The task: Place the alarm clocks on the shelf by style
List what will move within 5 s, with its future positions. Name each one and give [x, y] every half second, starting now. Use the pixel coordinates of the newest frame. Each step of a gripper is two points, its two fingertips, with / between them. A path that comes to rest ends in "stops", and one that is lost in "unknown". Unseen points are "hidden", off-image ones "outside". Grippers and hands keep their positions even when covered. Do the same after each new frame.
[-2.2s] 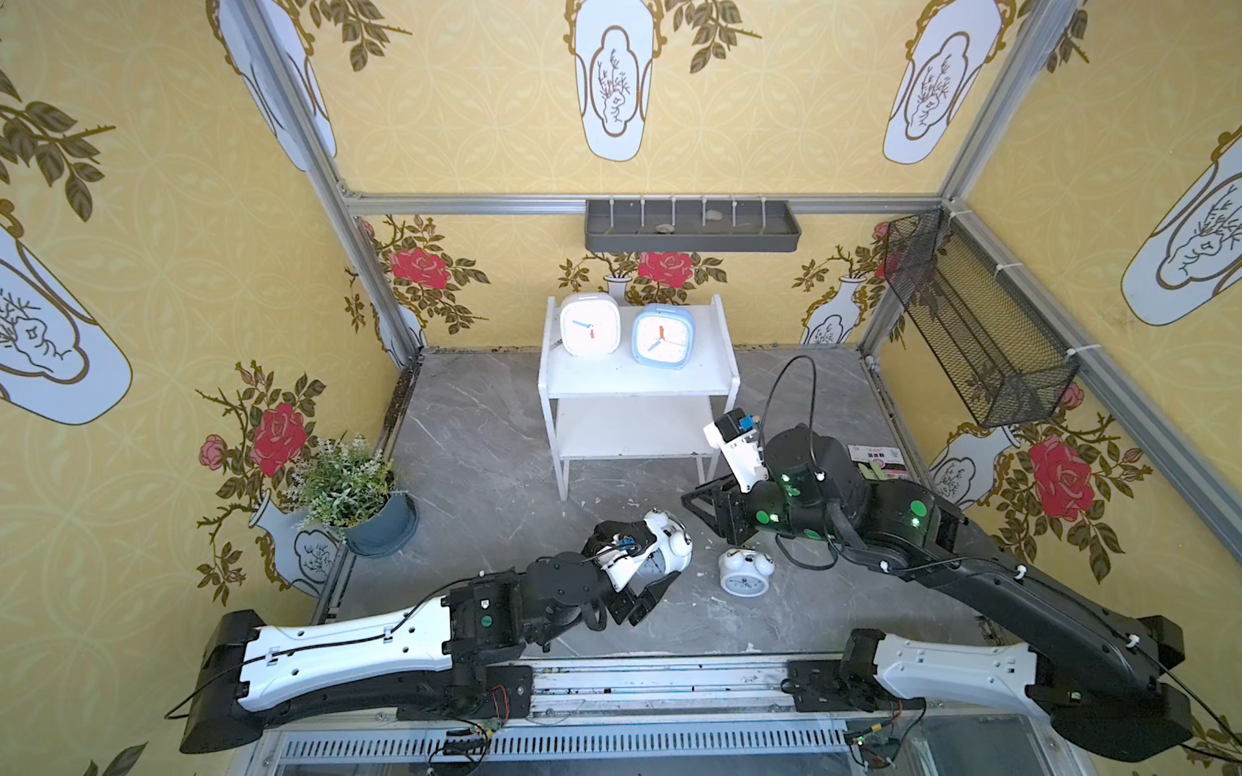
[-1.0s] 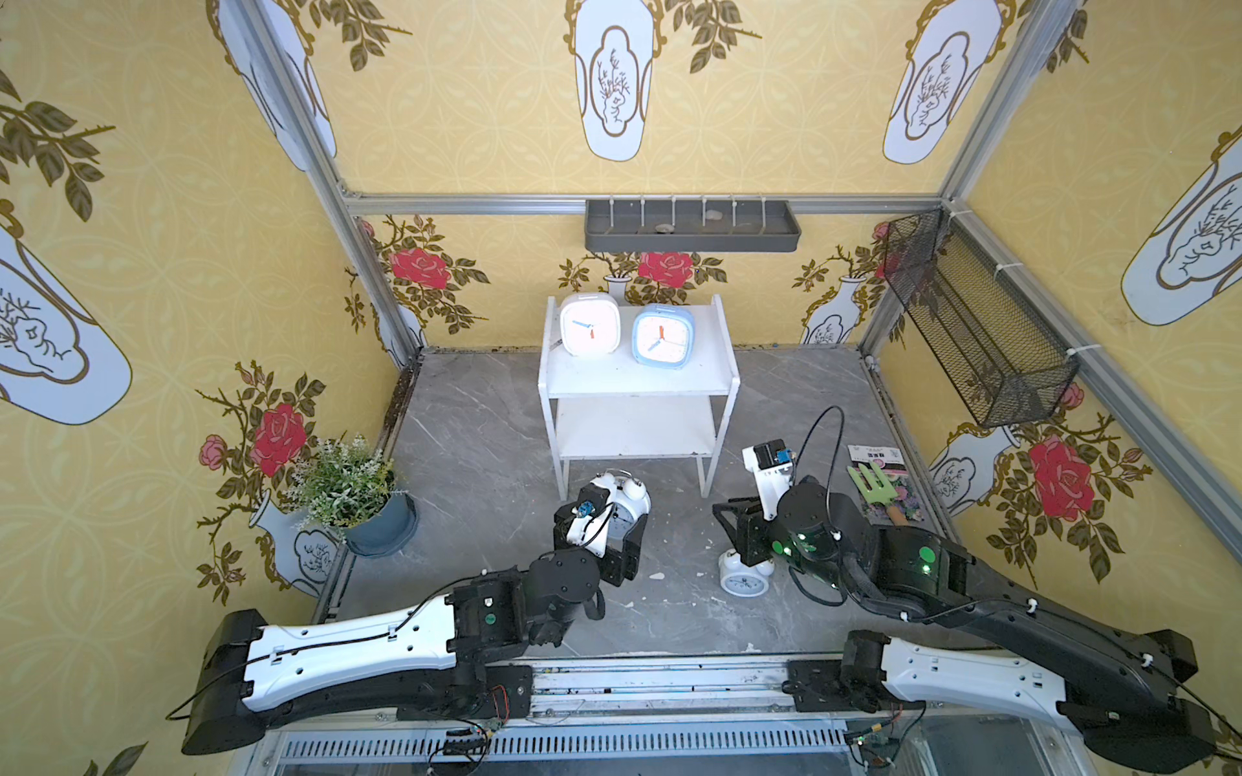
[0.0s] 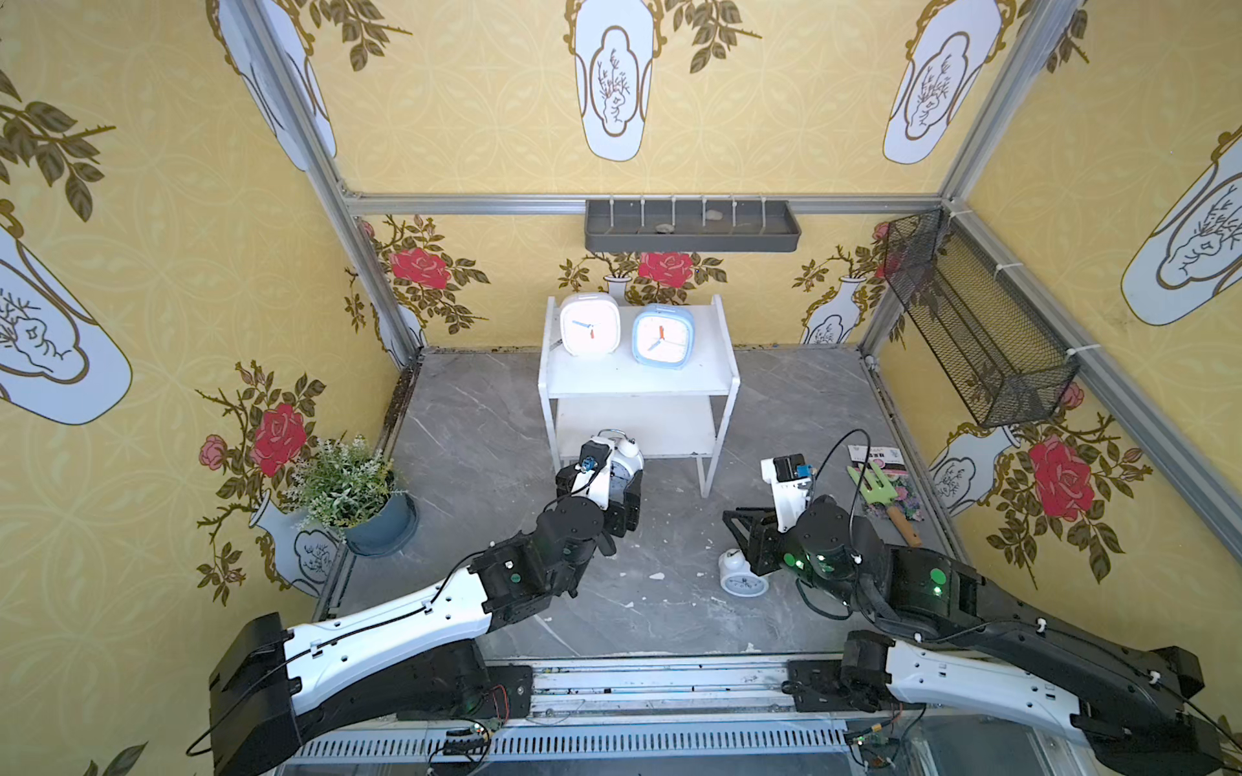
white twin-bell alarm clock: [611, 462] [613, 446] [611, 436] [609, 430] stops
robot's left gripper: [595, 458]/[640, 472] [596, 445]/[640, 457] [589, 432]/[633, 441] [591, 426]/[634, 435] [589, 420]/[632, 429] [583, 418]/[626, 425] [580, 420]/[623, 424] [583, 418]/[625, 423] [582, 418]/[624, 423] [578, 419]/[628, 426] [577, 423]/[631, 431]
robot's right gripper: [725, 515]/[736, 513] [731, 516]/[742, 514] [735, 517]/[746, 514] [737, 516]/[747, 514] [739, 512]/[749, 509] [741, 511]/[751, 508] [741, 512]/[751, 509] [745, 516]/[754, 513] stops

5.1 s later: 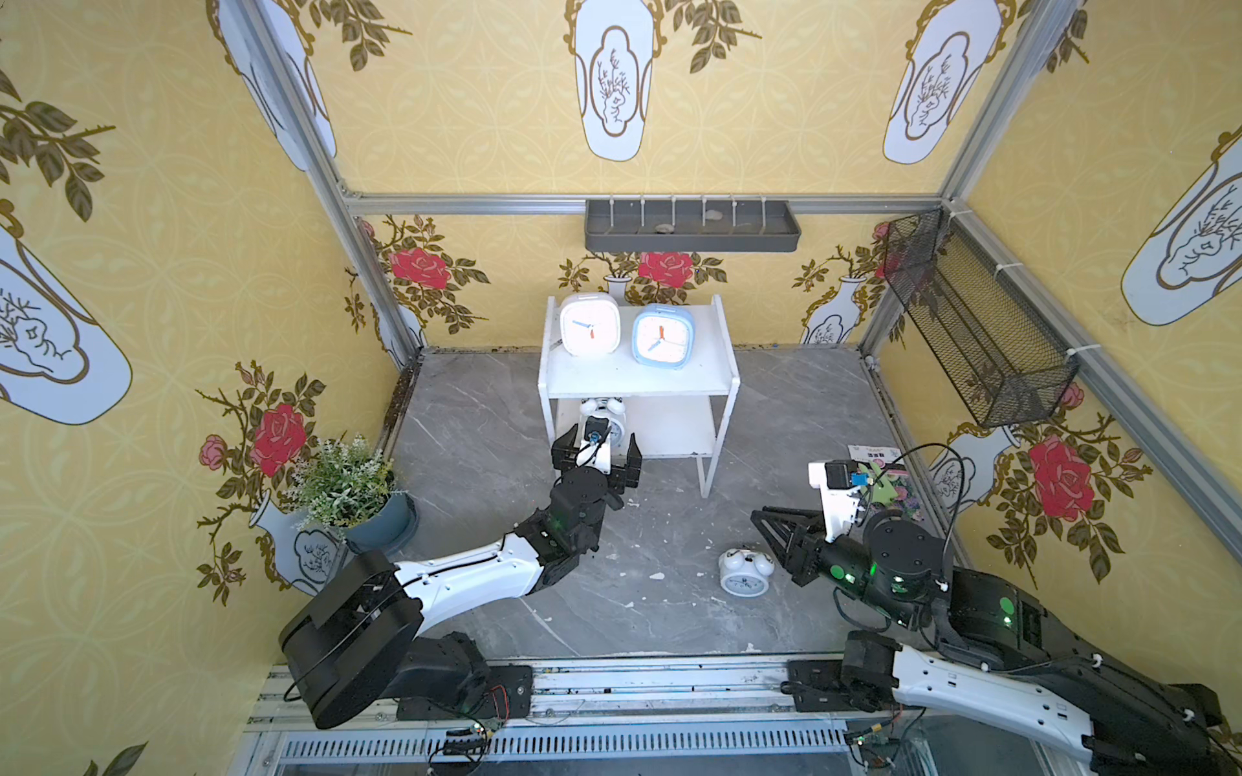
white twin-bell alarm clock: [745, 572] [745, 572] [745, 572] [745, 572] [745, 572] [745, 572] [742, 572] [734, 572] [728, 572] [721, 572] [711, 568]
robot's left gripper: [578, 426]/[632, 435] [567, 461]/[622, 470] [555, 488]/[612, 496] [556, 487]/[612, 498] [555, 491]/[610, 501] [562, 488]/[617, 501] stops
robot's right gripper: [751, 516]/[760, 512] [737, 518]/[754, 512] [728, 539]/[756, 535] [742, 547]/[768, 546] [732, 553]/[765, 550] [730, 555]/[767, 552] [734, 555]/[765, 553] [735, 553]/[754, 551] [733, 557]/[745, 555] [728, 558]/[729, 558] [704, 549]/[705, 548]

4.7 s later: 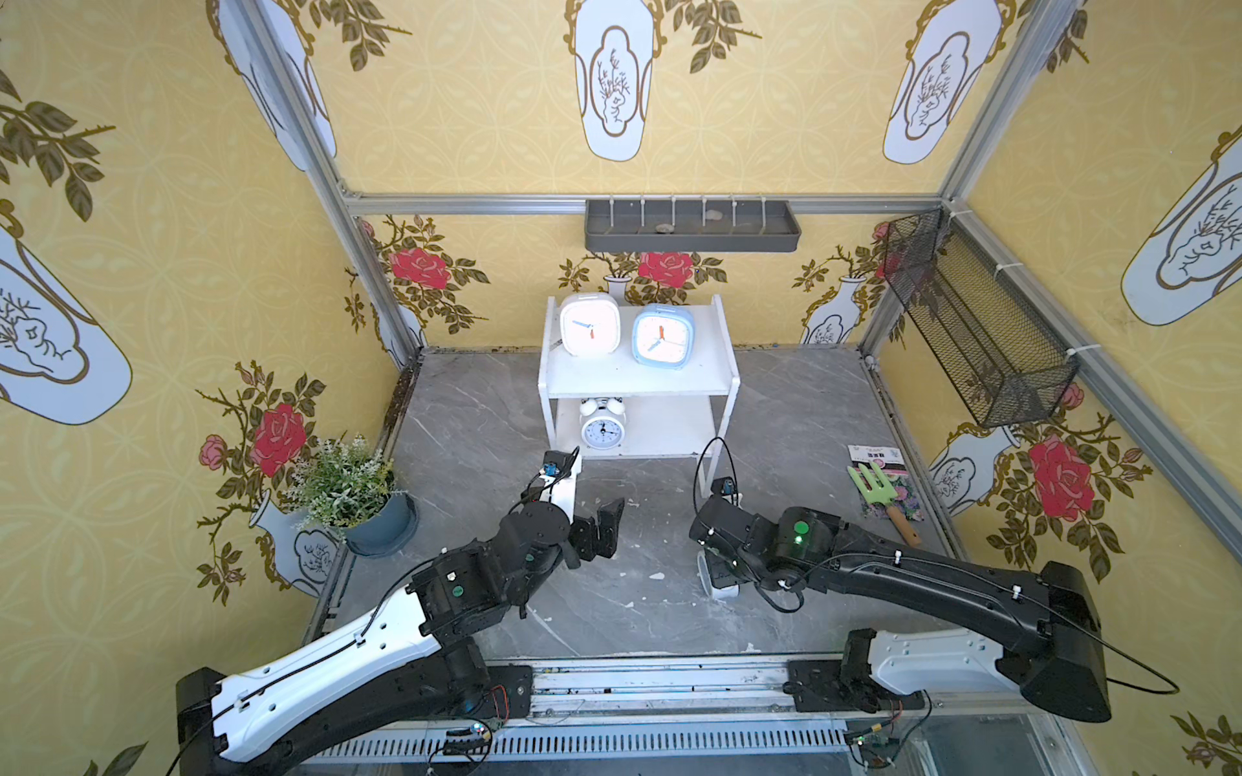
white twin-bell alarm clock: [718, 570] [705, 565] [691, 560] [688, 558] [689, 557] [688, 557] [687, 556] [683, 555] [673, 562] stops
robot's right gripper: [721, 557]/[722, 556] [685, 550]/[686, 550] [684, 545]/[687, 544] [683, 550]/[694, 545] [691, 549]/[696, 547] [693, 545]/[695, 545] [692, 545]/[693, 544] [689, 544]/[689, 544] [679, 554]/[680, 553] [672, 547]/[677, 544] [669, 542]/[680, 537]

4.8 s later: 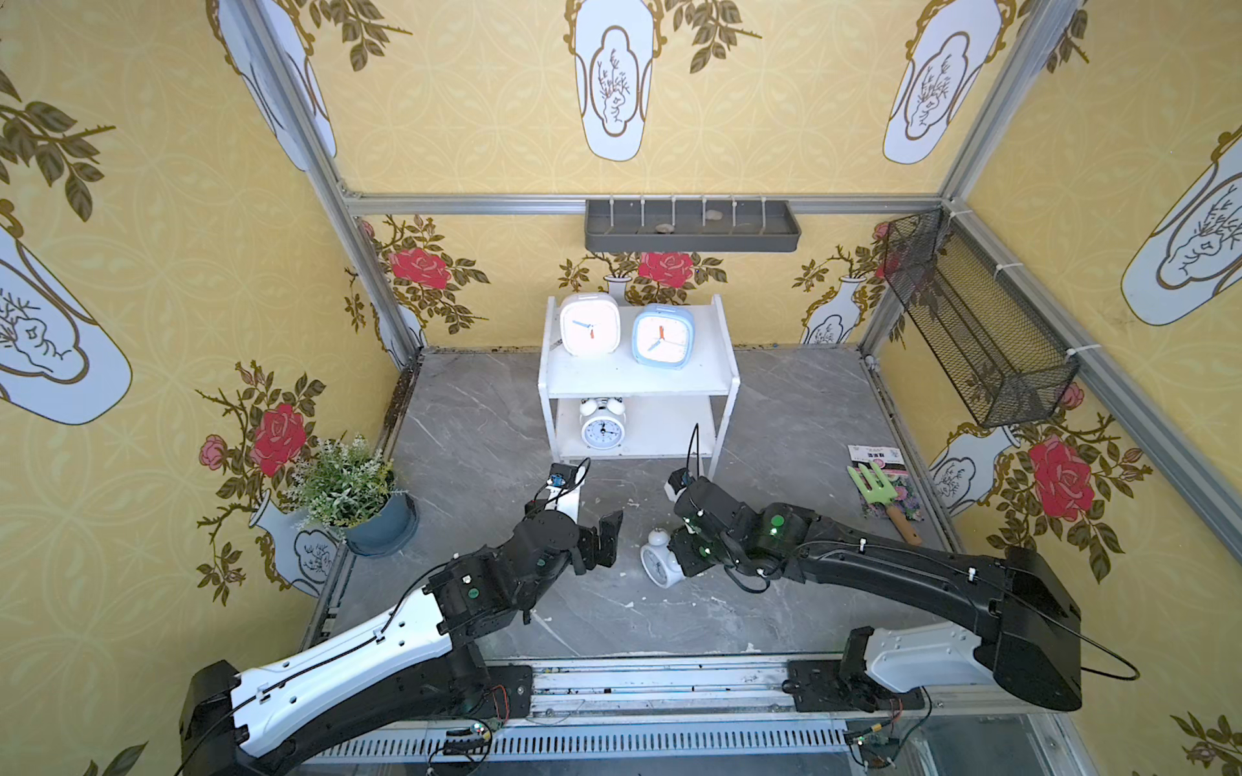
white twin-bell alarm clock: [666, 559] [666, 557] [666, 557] [666, 557] [672, 554] [673, 528] [674, 501] stops
robot's left gripper: [569, 500]/[621, 514] [567, 502]/[620, 515] [567, 503]/[619, 517] [567, 503]/[619, 516] [568, 502]/[620, 516] [574, 489]/[625, 508] [636, 498]/[677, 554] [647, 478]/[694, 534] stops
robot's right gripper: [671, 545]/[683, 540] [664, 535]/[669, 533] [666, 538]/[670, 536] [668, 539]/[669, 539] [670, 541]/[671, 540] [682, 510]/[683, 509] [692, 484]/[693, 483] stops

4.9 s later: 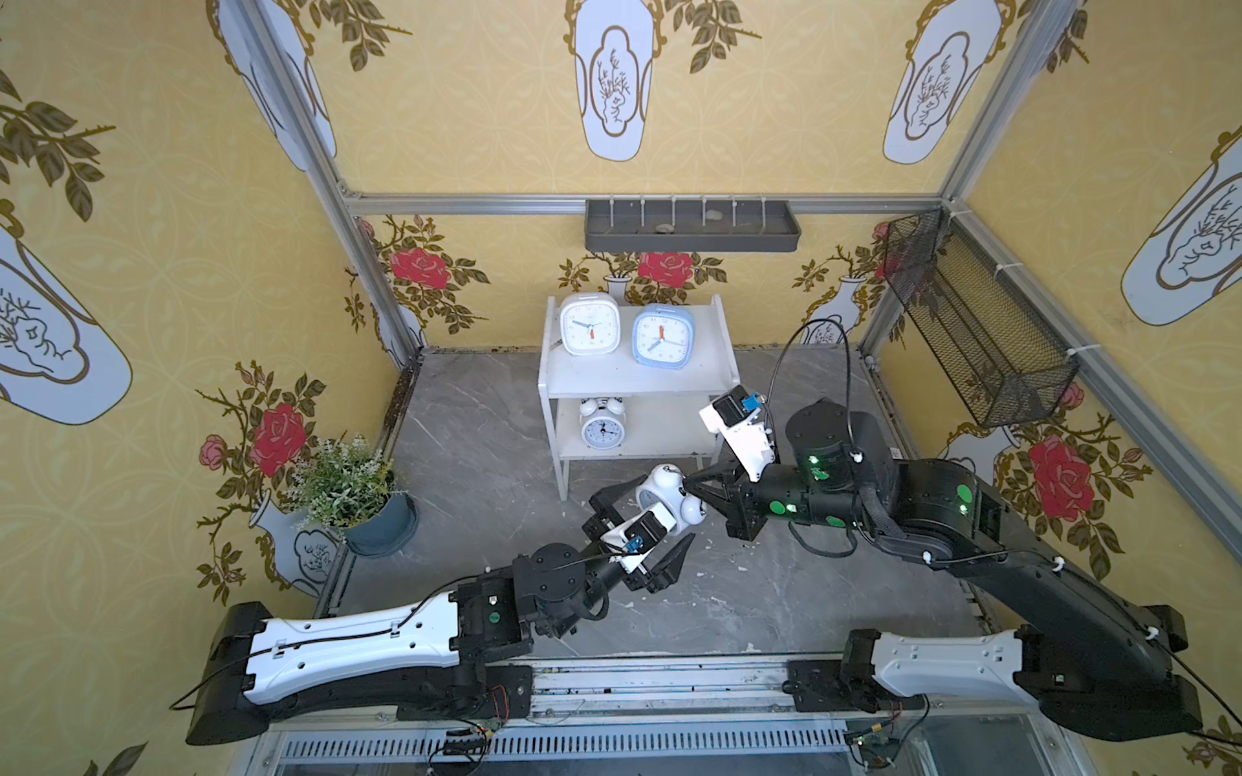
white twin-bell alarm clock: [670, 502] [670, 502] [670, 502] [663, 452] [668, 437] [672, 431] [669, 426] stops
robot's left gripper: [648, 479]/[693, 534] [651, 481]/[690, 528] [647, 481]/[690, 522] [640, 446]/[691, 459] [647, 447]/[695, 456] [649, 436]/[696, 444] [647, 428]/[694, 435] [652, 423]/[699, 429] stops
robot's right gripper: [685, 483]/[686, 483] [686, 484]/[687, 483] [699, 469]/[714, 459] [798, 451]/[823, 452] [825, 462]/[847, 464] [831, 466]/[852, 468] [835, 466]/[855, 468] stops

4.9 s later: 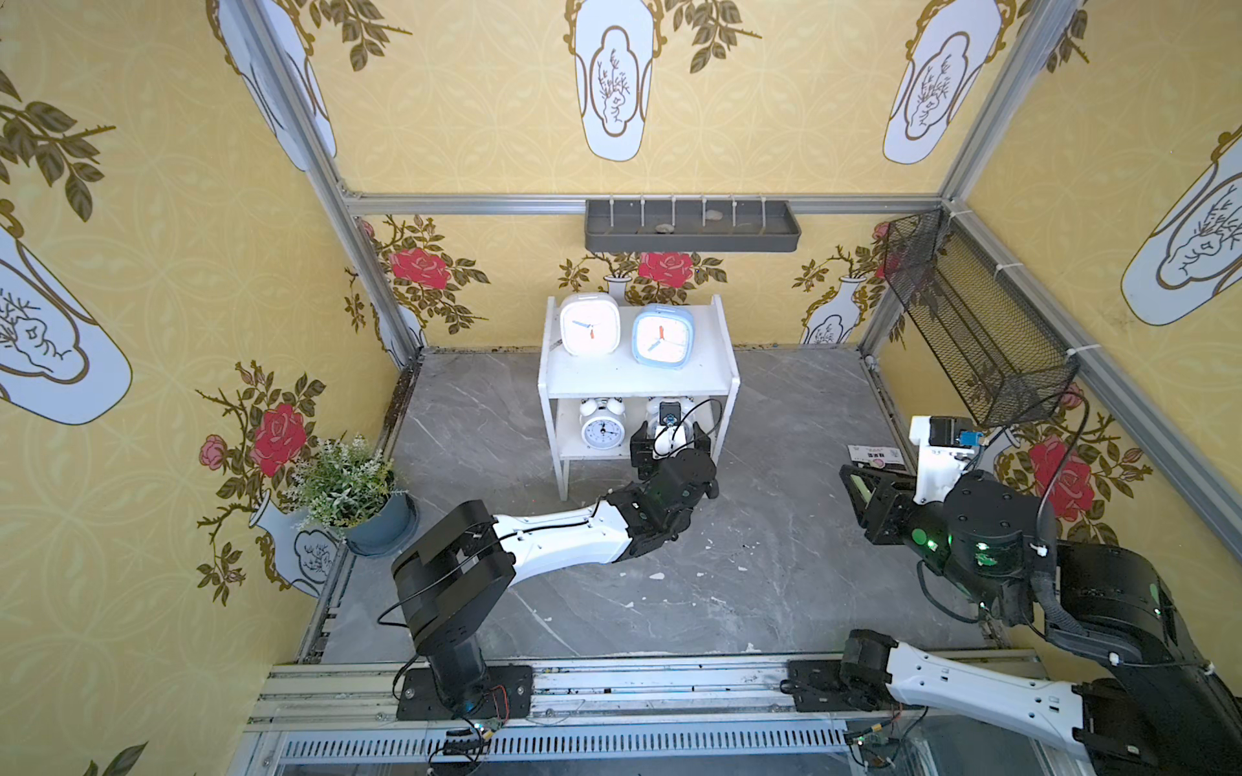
robot's left gripper: [648, 424]/[693, 424] [644, 425]/[696, 427] [643, 428]/[697, 431] [635, 439]/[690, 444] [632, 451]/[687, 461] [658, 460]/[684, 469] [665, 442]/[692, 453] [670, 430]/[697, 440] [676, 427]/[704, 438] [670, 449]/[711, 469] [549, 446]/[609, 455]
robot's right gripper: [840, 469]/[859, 470] [845, 472]/[863, 473] [845, 472]/[864, 474] [838, 473]/[860, 474] [834, 473]/[857, 474] [831, 474]/[851, 475] [829, 473]/[849, 474] [829, 473]/[848, 473] [830, 473]/[849, 473] [831, 474]/[850, 474] [781, 476]/[830, 481]

